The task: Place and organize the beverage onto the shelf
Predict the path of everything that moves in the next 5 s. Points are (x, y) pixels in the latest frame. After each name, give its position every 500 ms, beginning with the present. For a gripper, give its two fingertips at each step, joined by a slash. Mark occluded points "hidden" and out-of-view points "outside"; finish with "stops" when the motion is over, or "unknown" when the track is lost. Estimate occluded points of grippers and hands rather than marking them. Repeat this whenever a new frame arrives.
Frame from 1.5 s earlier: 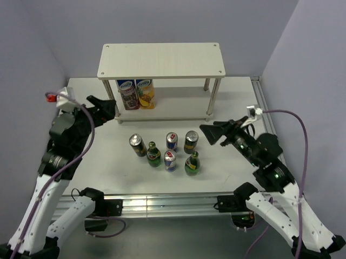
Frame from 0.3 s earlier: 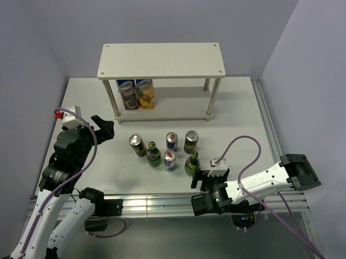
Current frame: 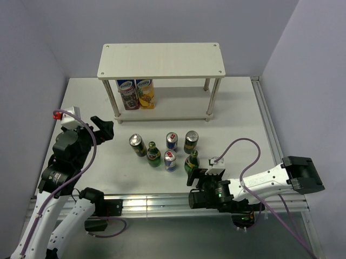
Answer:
green glass bottle: (192, 163) (192, 163) (192, 163) (194, 155) (198, 139) (201, 115) (201, 58) (200, 46) (205, 46) stops
robot's left gripper: (93, 127)/(112, 122) (93, 127)/(112, 122) (94, 126)/(113, 122) (95, 126)/(114, 122) (95, 126)/(114, 122) (95, 126)/(115, 122) (97, 126)/(116, 122) (99, 126)/(118, 123) stops
robot's right gripper: (189, 171)/(207, 172) (182, 169)/(200, 169) (180, 159)/(197, 160) (180, 158)/(194, 158) (180, 161)/(196, 160) (188, 109)/(207, 110) (190, 56)/(211, 58) (188, 51)/(206, 52) (196, 48)/(213, 52) (194, 52)/(214, 57) (195, 55)/(216, 59)

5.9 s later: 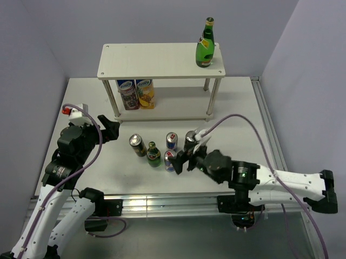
blue and silver Red Bull can: (170, 161) (170, 161) (170, 161) (171, 160) (177, 161) (191, 137) (196, 106) (193, 100) (193, 97) stops
robot's right gripper: (168, 157)/(184, 146) (162, 185)/(179, 174) (165, 172)/(183, 165) (162, 162)/(176, 158) (168, 163)/(180, 160) (183, 136)/(196, 134) (187, 106)/(199, 106) (187, 101)/(198, 102) (185, 102)/(196, 103) (187, 97)/(197, 98) (186, 95)/(200, 97)

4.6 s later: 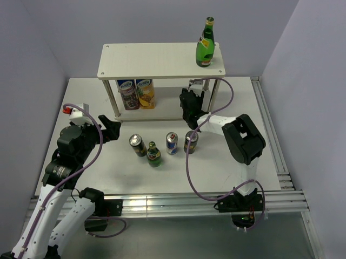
blue and silver Red Bull can: (172, 143) (172, 143) (172, 143) (172, 143) (172, 143) (172, 143) (172, 143) (172, 142) (172, 139) (167, 121) (177, 98)
robot's right gripper: (187, 97)/(197, 98) (186, 94)/(200, 97) (184, 95)/(200, 97) (183, 99)/(200, 101) (173, 116)/(193, 116) (164, 156)/(183, 152) (161, 159)/(179, 155) (162, 148)/(179, 146) (165, 139)/(176, 139) (160, 128)/(171, 127) (171, 97)/(182, 98)

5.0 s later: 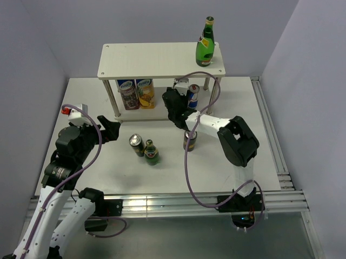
green glass bottle: (151, 153) (151, 153) (151, 153) (151, 153) (151, 153) (151, 153) (151, 153) (153, 153) (155, 150) (155, 148) (156, 144)
robot's left gripper: (101, 125)/(119, 123) (101, 125)/(119, 123) (101, 125)/(119, 123) (101, 125)/(119, 123) (100, 125)/(119, 123) (126, 133)/(144, 135) (143, 166)/(164, 166) (142, 159)/(161, 160) (148, 152)/(166, 153) (147, 149)/(165, 150) (151, 142)/(165, 143)
robot's right gripper: (172, 97)/(182, 98) (174, 96)/(185, 98) (175, 96)/(187, 98) (172, 95)/(188, 98) (166, 101)/(184, 103) (172, 122)/(192, 124) (192, 146)/(211, 148) (195, 152)/(214, 154) (198, 154)/(217, 156) (200, 155)/(219, 158) (201, 155)/(219, 158)

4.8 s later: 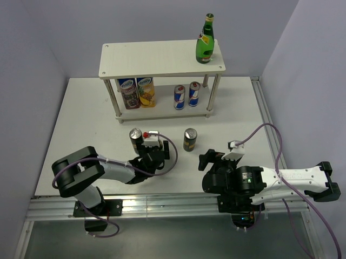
green glass bottle: (155, 146) (157, 140) (160, 133) (164, 114) (172, 85) (180, 57) (184, 47) stops
robot's left gripper: (148, 144)/(166, 145) (151, 142)/(165, 142) (152, 142)/(166, 144) (157, 112)/(173, 115) (163, 51)/(181, 53) (175, 51)/(191, 54) (180, 50)/(196, 53) (180, 53)/(197, 57) (179, 59)/(199, 64) (168, 68)/(189, 73) (146, 132)/(168, 136)

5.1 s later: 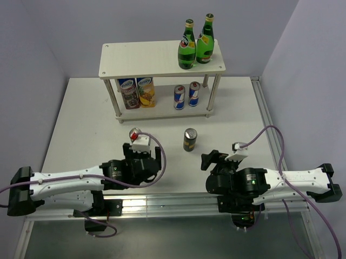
black and yellow can: (137, 141) (137, 141) (139, 139) (137, 134) (138, 133) (139, 135) (137, 107) (125, 67) (118, 46) stops
robot's left gripper: (138, 151)/(159, 153) (137, 155)/(155, 154) (134, 145)/(152, 142) (133, 139)/(147, 136) (134, 135)/(144, 133) (134, 138)/(145, 136) (135, 111)/(148, 109) (114, 55)/(129, 52) (112, 56)/(125, 54) (109, 57)/(128, 53) (111, 55)/(133, 52)

